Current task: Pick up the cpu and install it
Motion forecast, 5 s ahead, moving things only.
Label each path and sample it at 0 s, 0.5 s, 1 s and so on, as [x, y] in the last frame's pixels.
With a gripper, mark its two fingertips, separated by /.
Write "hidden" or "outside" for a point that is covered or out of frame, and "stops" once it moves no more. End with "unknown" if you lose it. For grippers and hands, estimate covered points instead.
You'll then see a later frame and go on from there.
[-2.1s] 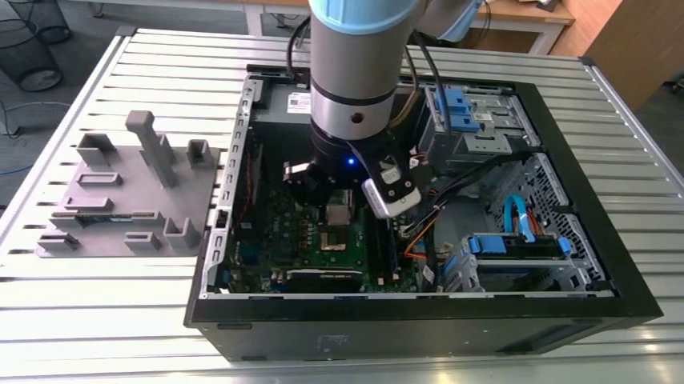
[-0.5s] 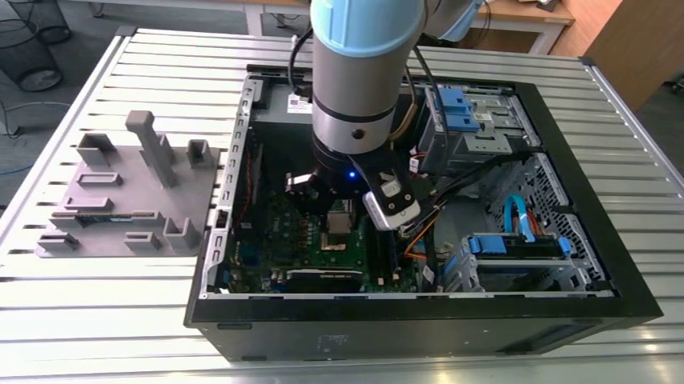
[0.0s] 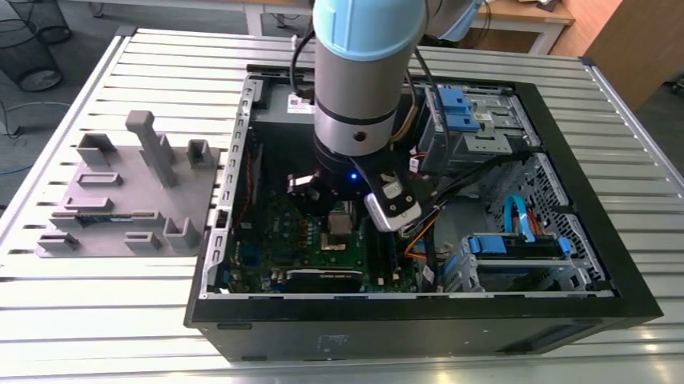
square silver CPU: [340, 223] [340, 226] [339, 228] [337, 229] [335, 231] stops
gripper: [358, 229]/[332, 230] [358, 231]/[332, 233] [358, 234]/[331, 234] [355, 235]/[329, 236] [354, 238]/[328, 238] stops

